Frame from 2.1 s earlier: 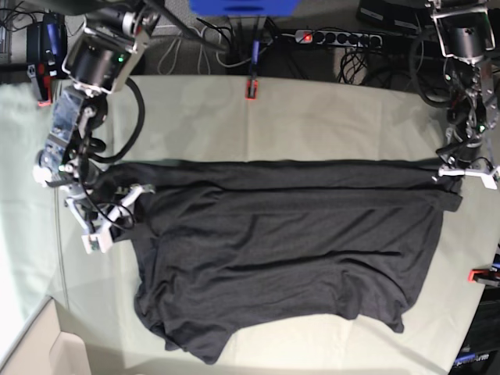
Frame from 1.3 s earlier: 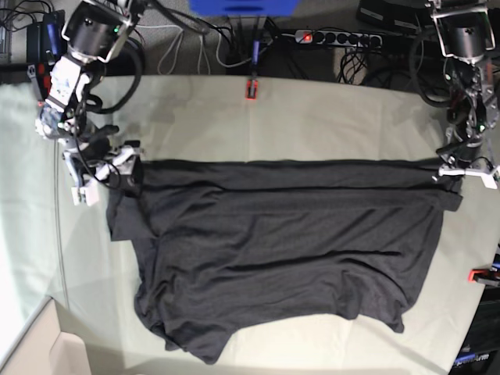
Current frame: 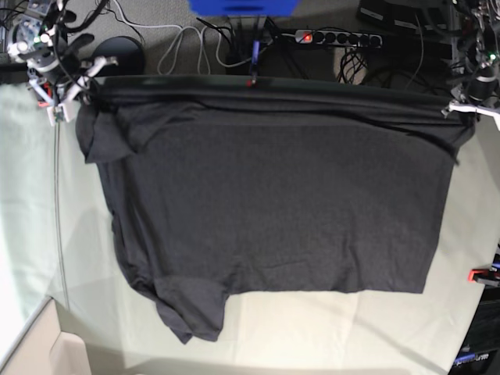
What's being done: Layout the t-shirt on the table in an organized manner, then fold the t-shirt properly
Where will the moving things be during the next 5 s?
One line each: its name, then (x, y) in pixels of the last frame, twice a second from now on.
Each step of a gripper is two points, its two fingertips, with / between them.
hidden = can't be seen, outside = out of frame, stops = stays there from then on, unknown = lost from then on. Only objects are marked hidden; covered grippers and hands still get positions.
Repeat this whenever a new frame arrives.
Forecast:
robot's left gripper: (469, 121)/(468, 122) (465, 118)/(464, 119) (473, 112)/(457, 124) (476, 106)/(458, 119) (488, 107)/(470, 121) (487, 107)/(470, 121) (488, 107)/(471, 122) (492, 116)/(474, 130) outside/(486, 154) (487, 216)/(459, 244) (458, 251)/(422, 269)
robot's right gripper: (91, 97)/(88, 97) (98, 90)/(82, 93) (84, 97)/(61, 98) (109, 107)/(85, 109) (125, 104)/(103, 106) (114, 125)/(113, 125) (110, 179)/(109, 179) (144, 197)/(142, 197) (136, 203)/(113, 205) (132, 236)/(111, 236) (130, 259)/(113, 256)

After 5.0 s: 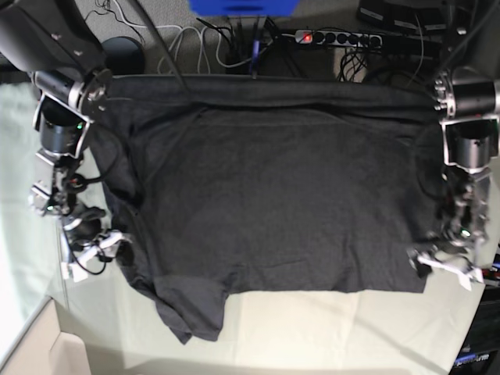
black t-shirt: (269, 194) (269, 194) (269, 194) (269, 193) (269, 192) (266, 179) (263, 168) (262, 164) stops
robot's left gripper: (458, 251)/(422, 269) (454, 228)/(417, 241) (439, 228)/(419, 235) (430, 229)/(429, 230) (423, 239)/(422, 240) (448, 237)/(447, 238) (456, 189)/(455, 189) (459, 177)/(451, 181) (486, 188)/(462, 204) (456, 205)/(431, 219) (440, 218)/(430, 221)
robot's right gripper: (130, 259)/(113, 256) (141, 258)/(124, 254) (141, 238)/(124, 234) (147, 229)/(145, 229) (131, 239)/(129, 239) (125, 218)/(123, 219) (120, 177)/(118, 177) (121, 165)/(119, 166) (123, 170)/(103, 173) (122, 182)/(102, 185) (121, 200)/(101, 203)

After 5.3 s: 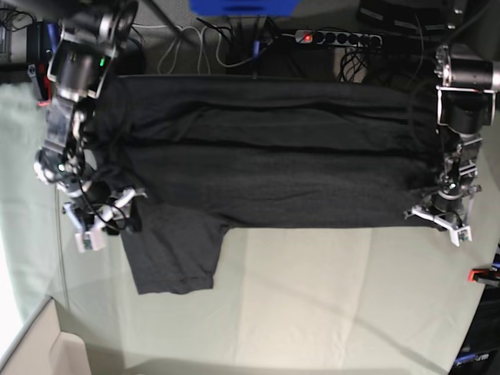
black t-shirt: (262, 164) (262, 164) (262, 164) (269, 176) (271, 177) (267, 161) (259, 141) (261, 136) stops
robot's left gripper: (439, 219)/(438, 219) (443, 217)/(441, 217) (447, 215)/(446, 215) (452, 254)/(451, 254) (468, 275)/(467, 276) (479, 236)/(478, 237) (477, 175)/(476, 176) (470, 146)/(469, 147) (453, 146)/(452, 146) (439, 143)/(438, 143) (450, 134)/(425, 143)
robot's right gripper: (137, 226)/(118, 228) (134, 211)/(116, 214) (129, 206)/(127, 206) (110, 254)/(109, 254) (108, 277)/(106, 278) (97, 229)/(96, 229) (102, 158)/(100, 159) (105, 129)/(103, 129) (103, 126)/(101, 126) (101, 121)/(99, 121) (90, 131)/(73, 133)

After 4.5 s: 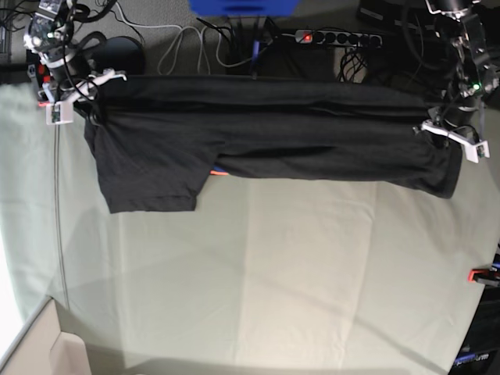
black t-shirt: (261, 135) (261, 135) (261, 135) (261, 135) (265, 134) (270, 132) (270, 132) (270, 132) (270, 131) (263, 131) (239, 131)
robot's left gripper: (439, 143)/(438, 143) (450, 134)/(425, 143) (453, 135)/(424, 146) (453, 136)/(424, 147) (462, 159)/(431, 170) (465, 164)/(434, 176) (470, 153)/(441, 165) (467, 143)/(441, 158) (452, 139)/(431, 147) (440, 149)/(437, 150) (319, 156)/(315, 155)
robot's right gripper: (101, 121)/(99, 121) (90, 131)/(73, 133) (110, 218)/(88, 220) (127, 201)/(110, 203) (97, 201)/(95, 201) (92, 146)/(91, 147) (97, 125)/(92, 125) (108, 121)/(94, 121) stops

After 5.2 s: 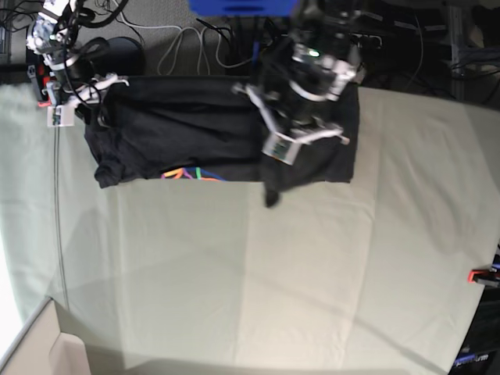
black t-shirt: (225, 130) (216, 130) (215, 129) (214, 129) (213, 129) (213, 129) (213, 129) (215, 129) (222, 131) (229, 133) (254, 133)
robot's left gripper: (275, 150)/(271, 148) (229, 140)/(226, 138) (224, 132)/(220, 128) (242, 154)/(229, 146) (218, 109)/(218, 109) (251, 121)/(251, 121) (376, 164)/(355, 160) (395, 161)/(375, 160) (415, 161)/(395, 161) (444, 154)/(426, 157) (475, 146)/(458, 151)
robot's right gripper: (110, 121)/(97, 121) (110, 121)/(97, 121) (110, 120)/(96, 121) (110, 117)/(97, 117) (112, 118)/(99, 118) (107, 135)/(85, 133) (106, 141)/(78, 138) (131, 126)/(104, 124) (142, 126)/(135, 126) (139, 146)/(133, 147) (211, 130)/(205, 134)

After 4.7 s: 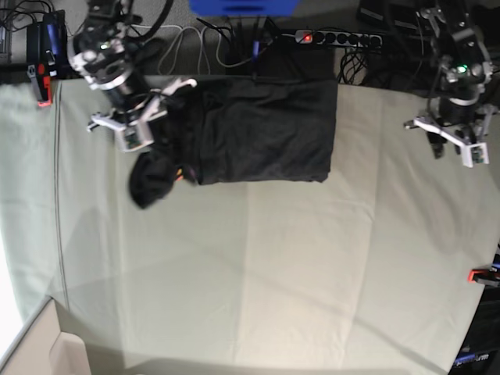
black t-shirt: (241, 133) (264, 133) (278, 130) (278, 126) (279, 125) (277, 127) (275, 128) (276, 125) (276, 125) (275, 125) (273, 129)
robot's left gripper: (454, 150)/(435, 154) (482, 142)/(465, 147) (485, 133)/(468, 138) (484, 134)/(467, 139) (480, 129)/(463, 135) (470, 124)/(453, 129) (462, 118)/(445, 123) (447, 140)/(429, 148) (357, 134)/(314, 141) (324, 147)/(283, 150) (301, 140)/(295, 140)
robot's right gripper: (167, 143)/(160, 145) (237, 139)/(231, 143) (289, 129)/(285, 134) (317, 117)/(300, 141) (302, 129)/(278, 157) (281, 151)/(265, 168) (250, 166)/(237, 175) (258, 155)/(245, 167) (233, 155)/(209, 172) (211, 159)/(187, 176) (200, 166)/(176, 183)

